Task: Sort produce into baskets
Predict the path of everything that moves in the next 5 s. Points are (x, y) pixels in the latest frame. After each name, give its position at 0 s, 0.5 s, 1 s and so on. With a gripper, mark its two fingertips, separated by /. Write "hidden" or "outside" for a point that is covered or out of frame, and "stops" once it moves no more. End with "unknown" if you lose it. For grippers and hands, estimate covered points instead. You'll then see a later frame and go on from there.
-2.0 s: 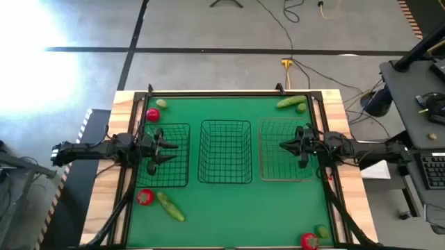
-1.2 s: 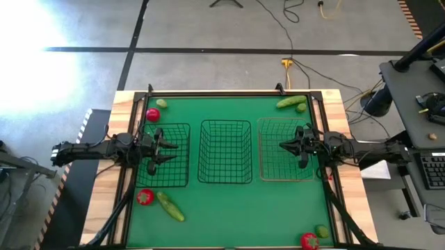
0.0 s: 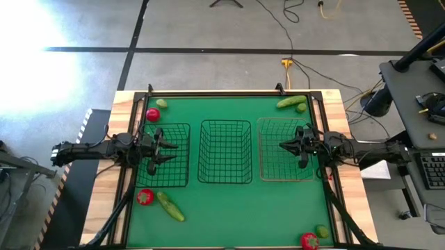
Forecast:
green cucumber: (170, 206) (170, 206) (170, 206) (170, 206) (170, 206) (170, 206) (170, 206) (170, 206) (170, 205) (171, 211) (172, 218)
robot's left gripper: (178, 148)/(177, 156) (161, 122)/(159, 128) (158, 152)/(151, 160) (161, 201)/(151, 207) (185, 203)/(184, 211) (184, 227)/(188, 232) (165, 218)/(175, 222) (155, 210)/(172, 211) (159, 208)/(175, 208) (165, 210)/(178, 211) (167, 226)/(173, 230)

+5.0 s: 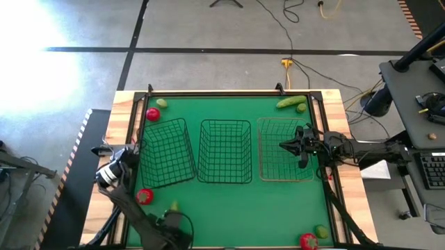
green cucumber: (172, 218) (200, 172) (166, 149) (161, 156) (157, 163) (159, 164) stops
red tomato: (145, 197) hidden (145, 197) (143, 198) (141, 200) (138, 203) (138, 202) (139, 199) (139, 199) (139, 199) hidden
robot's left gripper: (167, 226)/(173, 230) (195, 174)/(202, 180) (161, 155)/(167, 160) (163, 155)/(166, 161) (152, 168)/(154, 174) (150, 161)/(154, 172) (164, 168)/(171, 180) (143, 220)/(151, 234) (134, 213)/(144, 224) (130, 200)/(138, 210) (130, 193)/(139, 204)

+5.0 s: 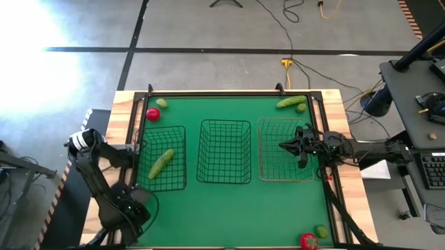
red tomato: hidden (143, 197) (146, 198) (145, 198) (144, 200) (142, 203) (141, 208) (140, 214) (139, 220) (140, 226) (166, 223)
robot's left gripper: (130, 193)/(139, 204) (135, 194)/(144, 206) (137, 203)/(145, 215) (136, 200)/(146, 211) (137, 191)/(150, 200) (137, 194)/(150, 203) (136, 204)/(147, 216) (139, 214)/(143, 229) (137, 214)/(142, 231) (135, 217)/(140, 231) (168, 220)/(171, 236)

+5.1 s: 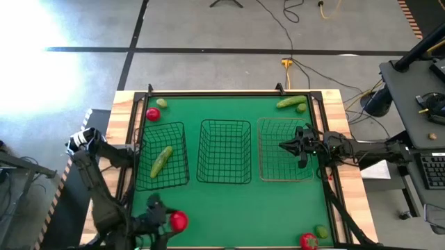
red tomato: (178, 222) (216, 164) (223, 158) (226, 155) (228, 154) hidden hidden hidden (227, 153) stops
robot's left gripper: (180, 212)/(183, 229) (217, 155)/(222, 169) (224, 147)/(226, 160) (228, 146)/(228, 158) (232, 143)/(233, 159) (234, 151)/(235, 170) (238, 187)/(238, 211) (231, 225)/outside (244, 241)/outside (251, 236)/outside (252, 235)/outside
robot's right gripper: (279, 146)/(279, 146) (279, 146)/(279, 146) (279, 145)/(279, 145) (279, 145)/(279, 145) (279, 145)/(279, 145) (283, 147)/(283, 147) (275, 198)/(275, 198) (293, 243)/(293, 240) outside outside/(315, 233) outside/(307, 231)

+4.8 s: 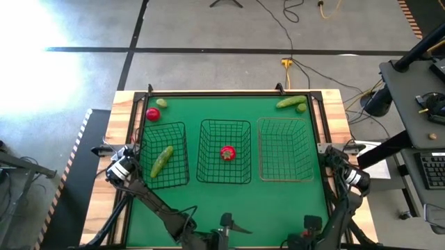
red tomato: (309, 240) hidden hidden hidden (227, 160) (223, 165) (219, 169) stops
robot's left gripper: (252, 235)/outside (252, 235)/outside (229, 230)/outside (217, 224)/(220, 243) (200, 205)/(206, 222) (195, 194)/(202, 211) (193, 163)/(200, 178) (180, 108)/(191, 117) (155, 96)/(169, 99) (148, 107)/(162, 113) (147, 113)/(161, 119)
robot's right gripper: outside/(312, 232) outside/(308, 232) (276, 231)/(276, 215) (233, 169)/(234, 155) (230, 171)/(229, 158) (227, 172)/(225, 157) (233, 172)/(229, 152) (260, 195)/(258, 173) (270, 196)/(272, 175) (273, 192)/(273, 172) (275, 190)/(274, 170)

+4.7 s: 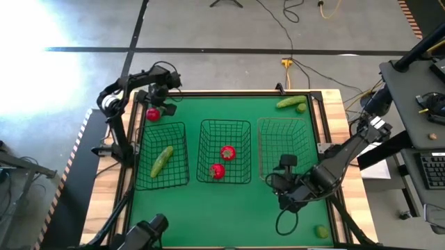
red tomato: (153, 115) (155, 115) (156, 115) (185, 112) (217, 132) (223, 147) (219, 152) (214, 157) stops
robot's left gripper: (146, 111)/(160, 117) (149, 114)/(162, 119) (151, 115)/(163, 120) (177, 106)/(186, 111) (217, 130)/(223, 141) (221, 138)/(227, 149) (215, 133)/(223, 147) (214, 143)/(220, 160) (203, 174)/(206, 194) stops
robot's right gripper: (273, 191)/(274, 171) (276, 189)/(276, 168) (277, 187)/(277, 167) (272, 177)/(272, 157) (265, 178)/(266, 158) (266, 182)/(267, 162) (269, 173)/(271, 153) (276, 127)/(282, 109) (287, 103)/(294, 91) (289, 106)/(296, 96) (288, 107)/(295, 98)

